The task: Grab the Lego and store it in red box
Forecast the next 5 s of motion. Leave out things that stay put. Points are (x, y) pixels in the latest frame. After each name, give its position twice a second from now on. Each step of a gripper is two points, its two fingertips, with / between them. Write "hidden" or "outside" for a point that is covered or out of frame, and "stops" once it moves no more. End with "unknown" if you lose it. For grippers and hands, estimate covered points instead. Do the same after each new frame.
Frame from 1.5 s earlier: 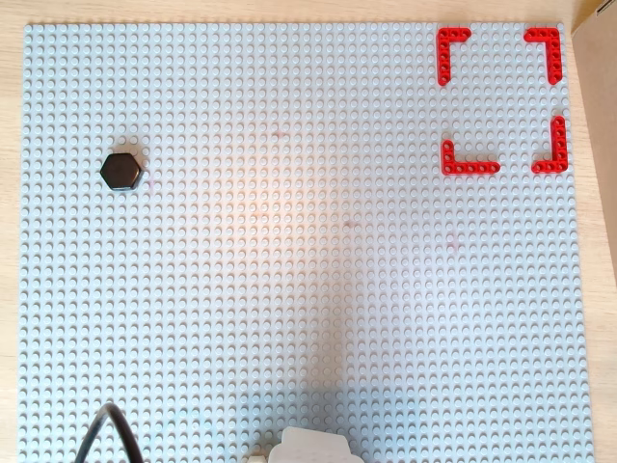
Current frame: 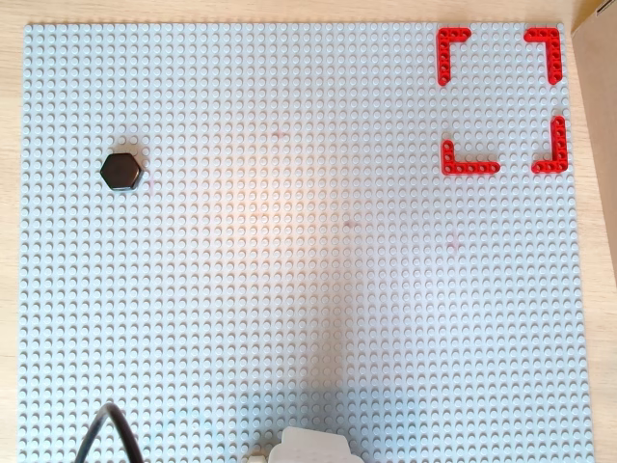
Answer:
white robot gripper: outside outside outside outside outside (175, 355)/(193, 347) (154, 285)/(173, 275) (132, 215)/(153, 203) (115, 174)/(140, 157) (104, 176)/(139, 148) (93, 178)/(138, 139)

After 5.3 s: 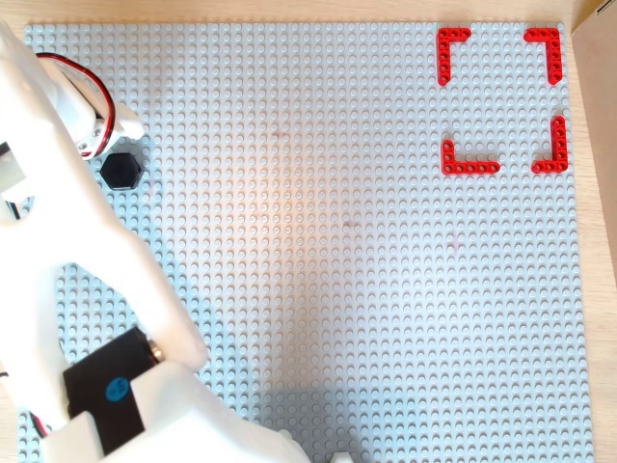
black hexagonal Lego piece: (121, 171) (115, 172) (101, 167) (74, 154) hidden hidden hidden hidden hidden hidden hidden
white robot gripper: (87, 179)/(138, 134) (92, 182)/(134, 149) (83, 179)/(120, 153) (55, 167)/(91, 140) (132, 142)/(174, 124) (236, 114)/(284, 106) (323, 116)/(369, 117) (410, 118)/(453, 127) (496, 121)/(538, 138) (487, 123)/(531, 140) (478, 126)/(523, 141)

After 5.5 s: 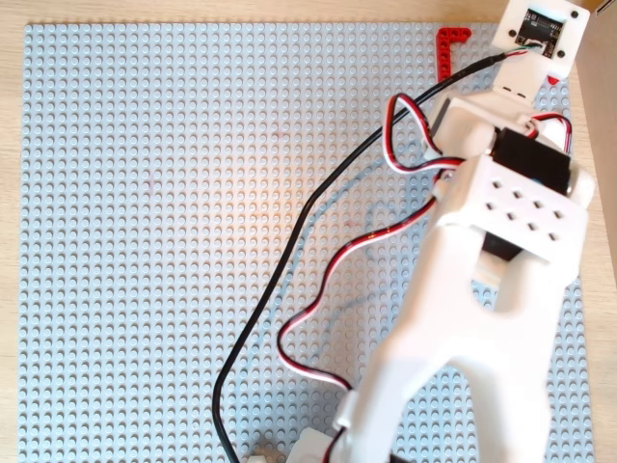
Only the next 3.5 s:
white robot gripper: (469, 128)/(516, 143) (475, 136)/(521, 152) (447, 164)/(494, 177) (390, 273)/(434, 281) (371, 424)/(405, 430) outside outside outside

